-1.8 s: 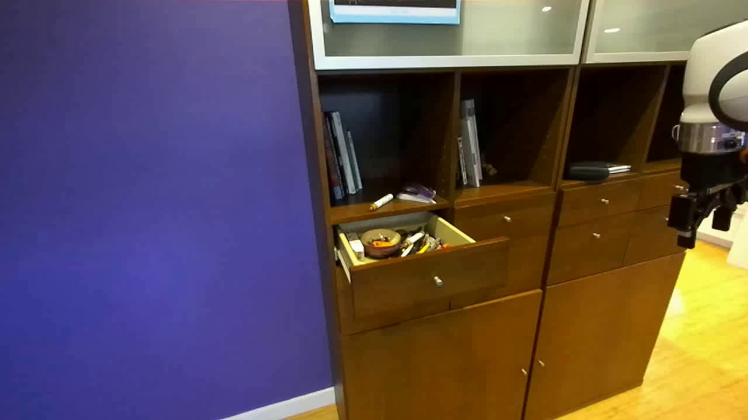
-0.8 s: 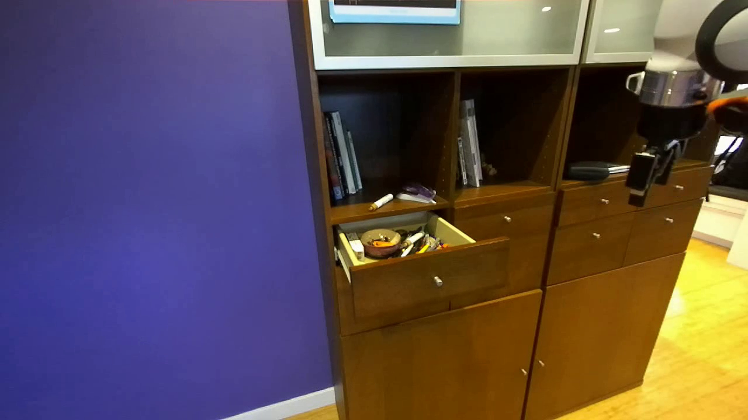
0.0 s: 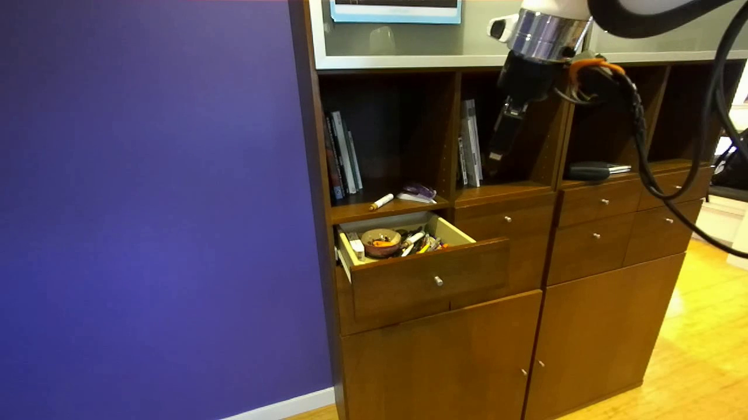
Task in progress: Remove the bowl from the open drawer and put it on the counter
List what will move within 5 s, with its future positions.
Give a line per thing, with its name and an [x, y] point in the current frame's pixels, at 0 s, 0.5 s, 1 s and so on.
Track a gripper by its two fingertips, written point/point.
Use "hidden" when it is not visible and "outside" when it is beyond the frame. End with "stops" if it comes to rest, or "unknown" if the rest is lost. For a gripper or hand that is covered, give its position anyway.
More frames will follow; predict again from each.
gripper: [497, 145]/[490, 167] [485, 146]/[478, 167] [478, 150]/[471, 171] [446, 176]/[432, 191] [432, 208]/[408, 216] [430, 211]/[405, 219] [429, 225]/[400, 228] [417, 229]/[387, 228] [411, 237]/[389, 236] [408, 235]/[391, 234] [399, 237]/[394, 237]

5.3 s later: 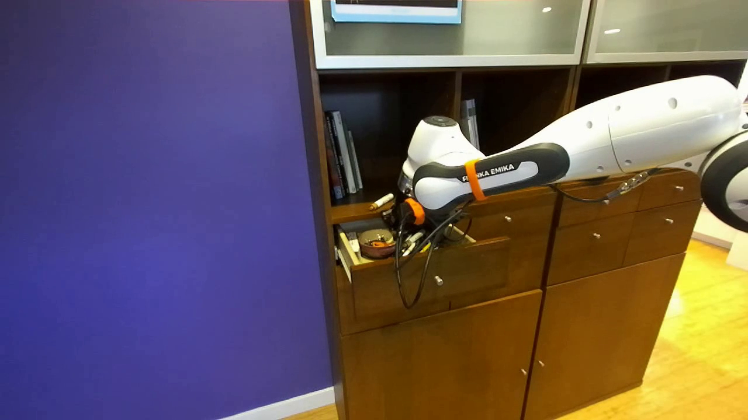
purple bowl with small items: [378, 244] [379, 244] [379, 242] [385, 238] [392, 234] [398, 226] [404, 212] [407, 204] [407, 200] [405, 196] [400, 194]
gripper: [398, 237]/[396, 237] [398, 237]/[396, 237] [399, 236]/[397, 236] [398, 229]/[396, 229] [410, 231]/[407, 231] [420, 219]/[418, 219] [425, 203]/[423, 202] [431, 196]/[429, 196] [430, 192]/[428, 192] [427, 191]/[424, 191] [421, 190]/[419, 190]

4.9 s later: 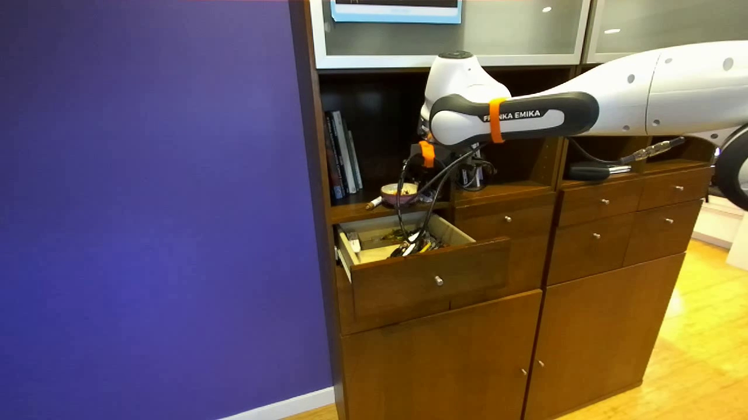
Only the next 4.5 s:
gripper: [422, 190]/[420, 190] [421, 189]/[414, 188] [422, 190]/[405, 187] [419, 193]/[408, 191] [418, 193]/[409, 191] [419, 186]/[402, 184] [412, 179]/[382, 179] [417, 166]/[388, 172] [434, 173]/[404, 179] [468, 181]/[437, 187]

